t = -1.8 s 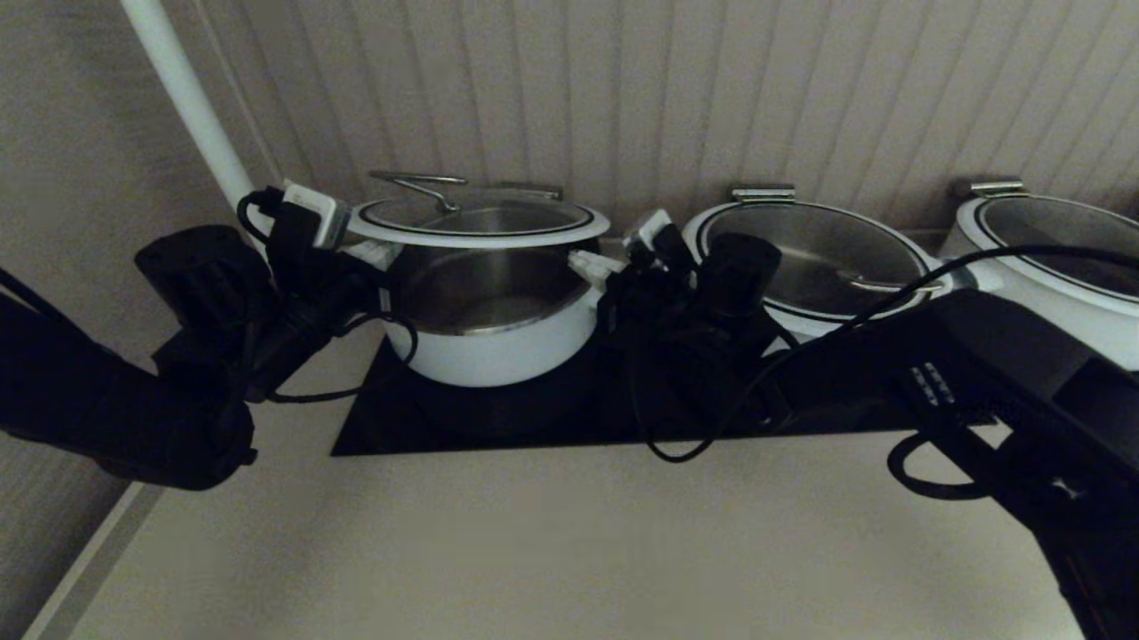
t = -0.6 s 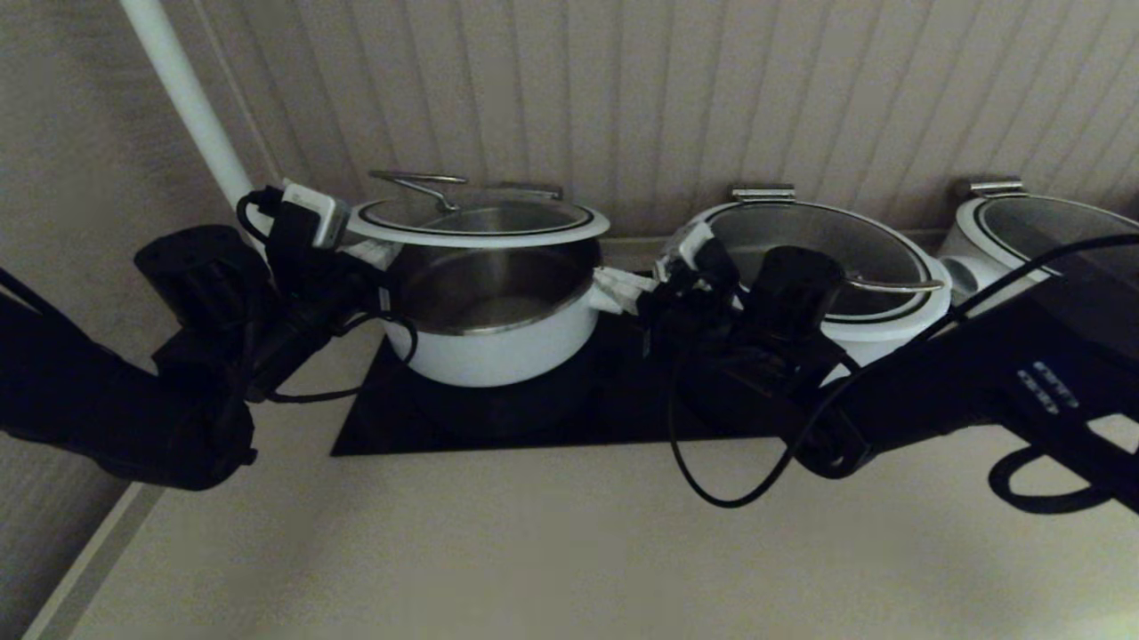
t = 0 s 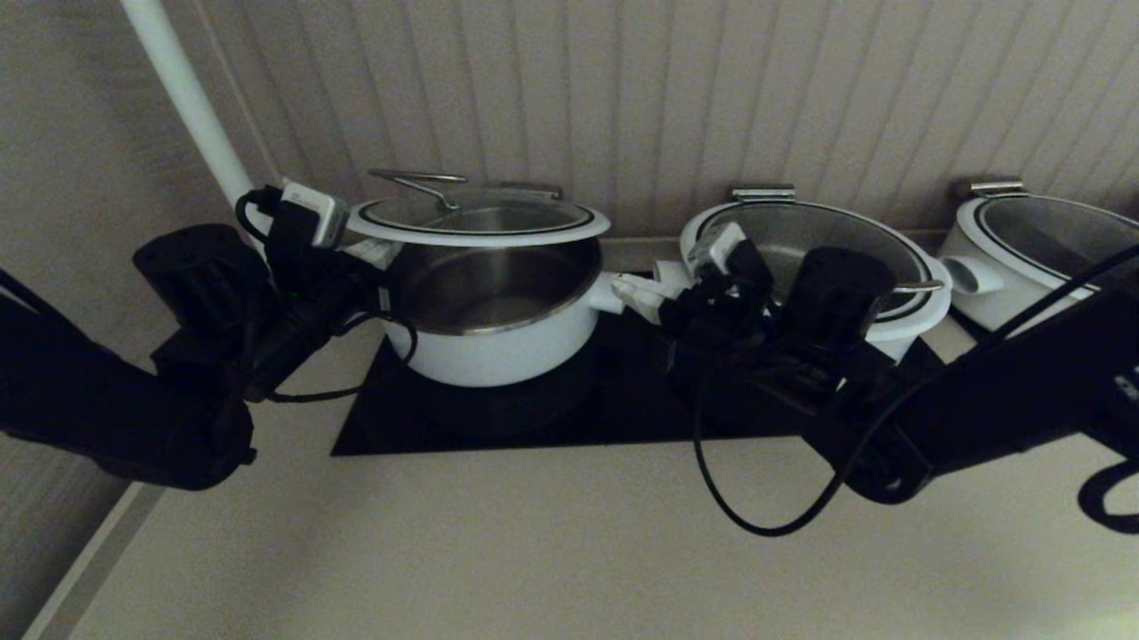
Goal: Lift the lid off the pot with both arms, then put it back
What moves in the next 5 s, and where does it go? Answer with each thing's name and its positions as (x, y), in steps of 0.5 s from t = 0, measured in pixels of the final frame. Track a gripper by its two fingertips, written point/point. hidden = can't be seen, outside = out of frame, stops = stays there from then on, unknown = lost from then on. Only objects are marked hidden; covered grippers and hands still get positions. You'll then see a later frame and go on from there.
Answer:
robot's right gripper: (609, 277)/(611, 275) (637, 283)/(639, 281) (671, 290)/(674, 287) (720, 305)/(723, 302) (804, 351)/(807, 348) (867, 394)/(870, 391) (957, 427)/(960, 425) (1019, 428)/(1024, 425) (1098, 558)/(1103, 555) outside outside

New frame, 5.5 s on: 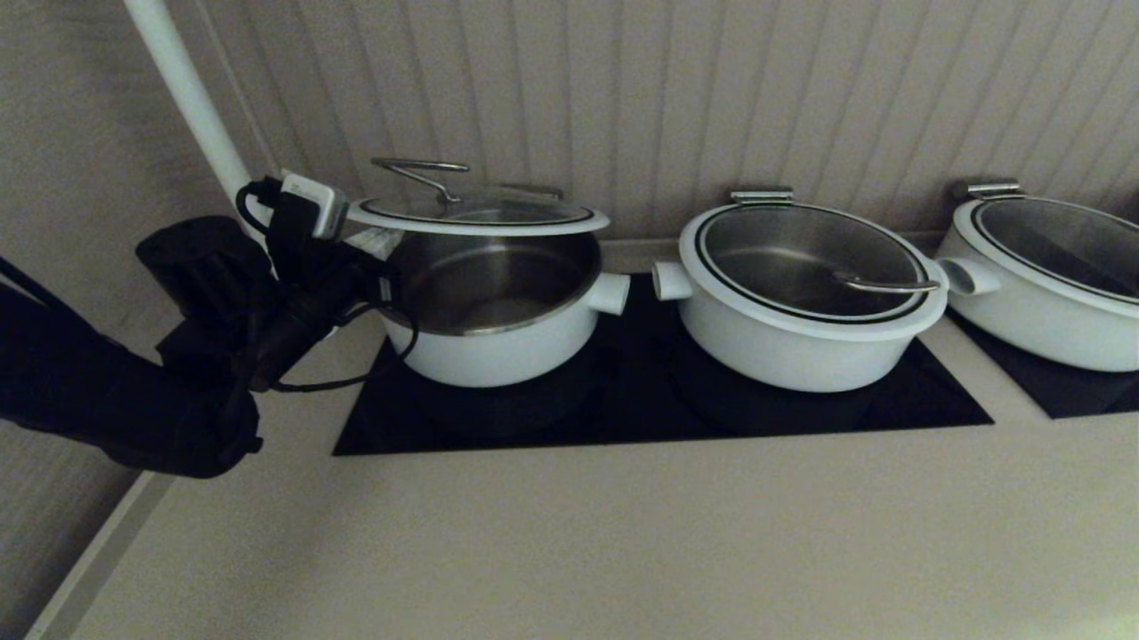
glass pot lid with white rim: (479, 213) (479, 207) (479, 198) (479, 187) (479, 179) (479, 178) (479, 169) (480, 158) (481, 149) (481, 135) (483, 122)
robot's left gripper: (396, 221)/(399, 222) (395, 215)/(398, 216) (392, 193)/(395, 194) (391, 184)/(394, 185) (390, 168)/(393, 168) (392, 167)/(395, 168) (387, 149)/(390, 150) (382, 124)/(385, 124) (387, 106)/(389, 107) (387, 82)/(390, 83) (385, 56)/(388, 57)

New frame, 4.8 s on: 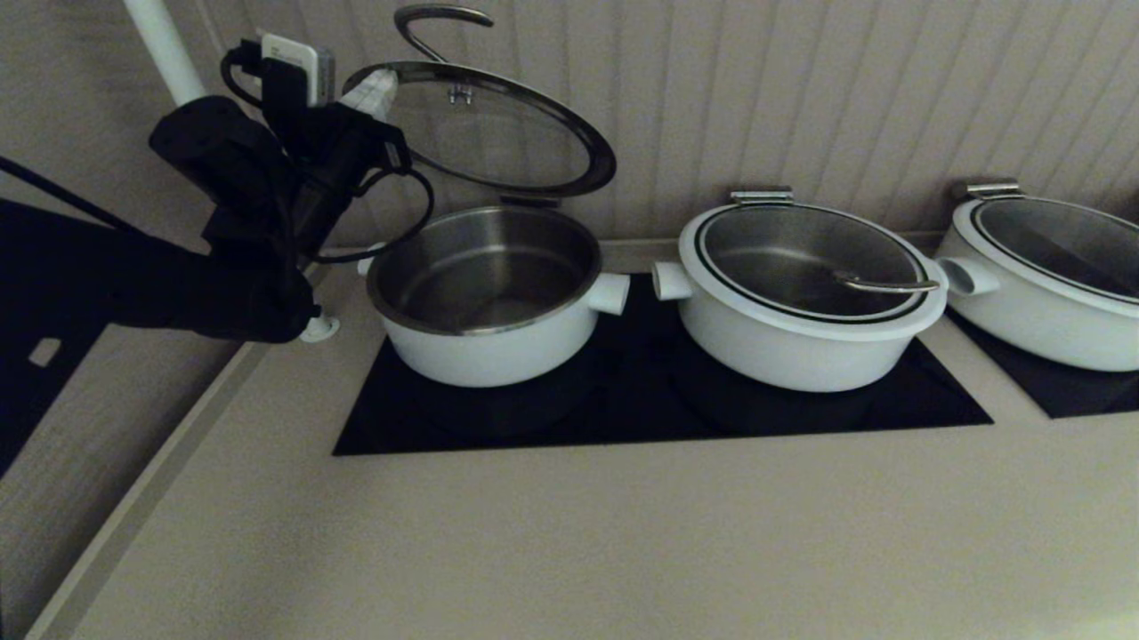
robot's left gripper: (386, 71)/(389, 72) (384, 39)/(387, 40) (391, 52)/(394, 53) (389, 66)/(392, 67) (376, 75)/(379, 76) (341, 56)/(345, 57) (308, 24)/(312, 25) outside (207, 6)/(211, 7) outside outside

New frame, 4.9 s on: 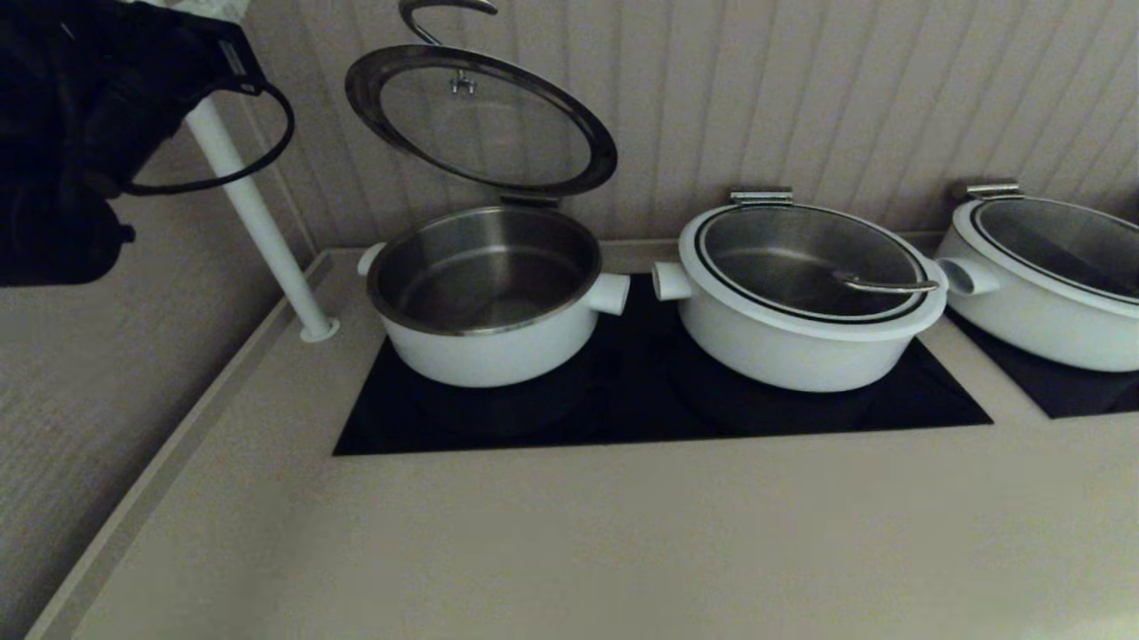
robot's left gripper: outside outside outside outside outside (404, 4)/(407, 5) (411, 36)/(414, 37) (412, 40)/(415, 41) (407, 11)/(410, 12) (420, 26)/(423, 26) (413, 36)/(415, 37)

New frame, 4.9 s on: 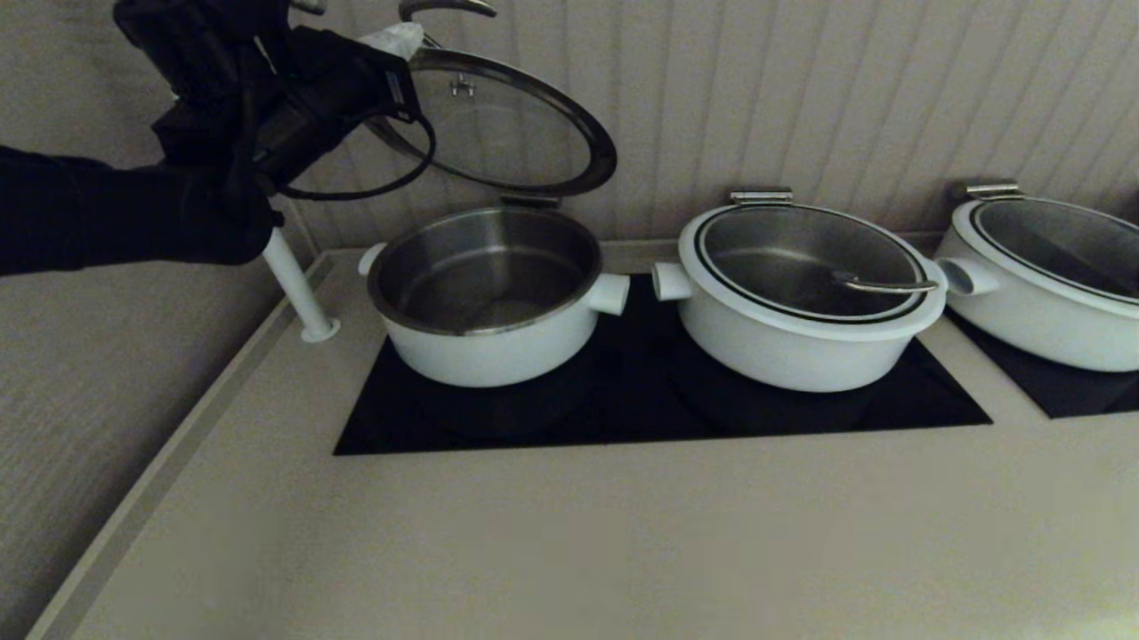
glass pot lid with white rim: (482, 121) (482, 132) (481, 144) (480, 156) (479, 171) (478, 187) (477, 200) (477, 211) (477, 222) (478, 230) (480, 238)
robot's left gripper: (415, 36)/(418, 37) (410, 60)/(412, 61) (409, 78)/(412, 79) (407, 116)/(410, 116) (401, 126)/(404, 127) (397, 170)/(400, 170) (399, 168)/(402, 168) (408, 196)/(410, 197) (407, 217)/(410, 218) (407, 234)/(410, 235) (410, 258)/(412, 259)

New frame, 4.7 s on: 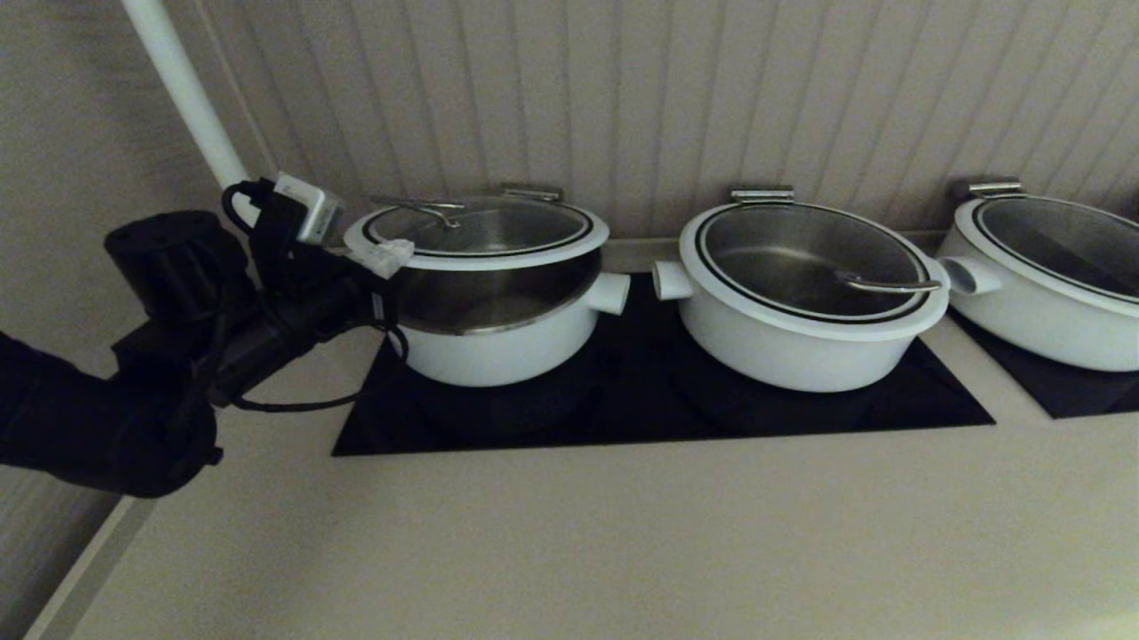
glass pot lid with white rim: (479, 233) (481, 242) (483, 251) (484, 255) (486, 262) stops
robot's left gripper: (408, 243)/(410, 244) (411, 263)/(414, 264) (415, 287)/(417, 288) (414, 294)/(417, 295) (419, 311)/(421, 313) (423, 320)/(425, 321) (424, 322)/(426, 323) (415, 331)/(418, 332) (399, 329)/(401, 330) (359, 346)/(361, 347) (307, 421)/(310, 422)

